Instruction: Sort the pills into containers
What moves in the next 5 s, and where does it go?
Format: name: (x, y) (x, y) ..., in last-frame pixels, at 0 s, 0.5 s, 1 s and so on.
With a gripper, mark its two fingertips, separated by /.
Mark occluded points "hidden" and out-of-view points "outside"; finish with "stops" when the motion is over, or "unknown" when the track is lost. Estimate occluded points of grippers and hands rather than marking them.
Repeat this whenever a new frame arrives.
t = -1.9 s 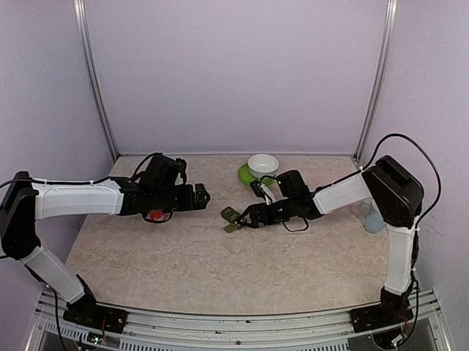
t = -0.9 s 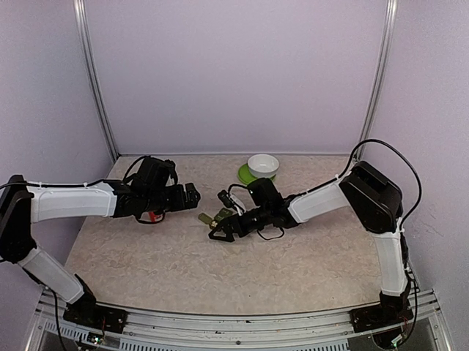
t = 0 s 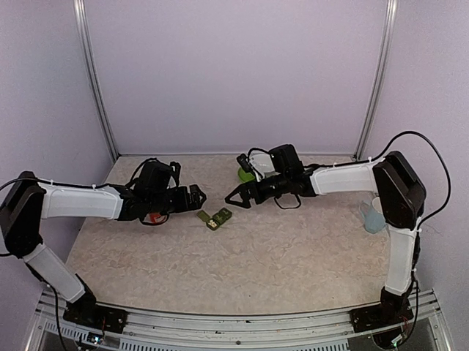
robot's left gripper: (180, 202)/(205, 197) (182, 210)/(205, 205) (189, 211)/(210, 206) (196, 213)/(214, 208) (198, 212)/(215, 208) (203, 211)/(219, 209) (210, 216)/(225, 215) (213, 223)/(228, 223) (216, 222)/(230, 222) (216, 223)/(229, 223) (211, 221)/(228, 220)
robot's right gripper: (226, 201)/(239, 195) (221, 211)/(235, 205) (220, 214)/(229, 210) (222, 214)/(226, 212) stops

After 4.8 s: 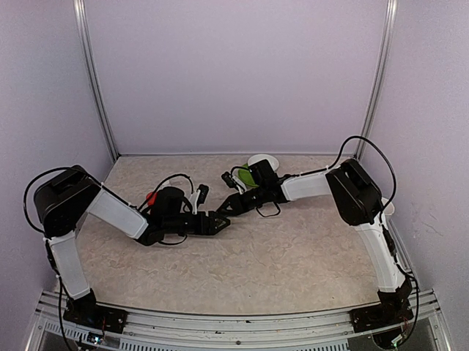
green pill organizer: (218, 219) (218, 219) (218, 219) (218, 220) (217, 221) (218, 219) (229, 215) (241, 211) (244, 209) stops
robot's left gripper: (215, 223)/(229, 223) (201, 209)/(222, 204) (201, 229)/(222, 219) (206, 231)/(224, 221) (201, 227)/(216, 217) (206, 222)/(218, 215) (214, 211)/(228, 205) (229, 210)/(242, 205) (233, 207)/(247, 202) (218, 198)/(241, 189) (188, 145)/(216, 138)
robot's right gripper: (219, 213)/(223, 212) (218, 214)/(226, 211) (218, 214)/(227, 211) (220, 215)/(226, 213) (225, 219)/(229, 218) (228, 219)/(232, 218) (235, 219)/(241, 218) (249, 214)/(255, 213) (252, 213)/(260, 213) (258, 203)/(276, 201) (287, 174)/(310, 171)

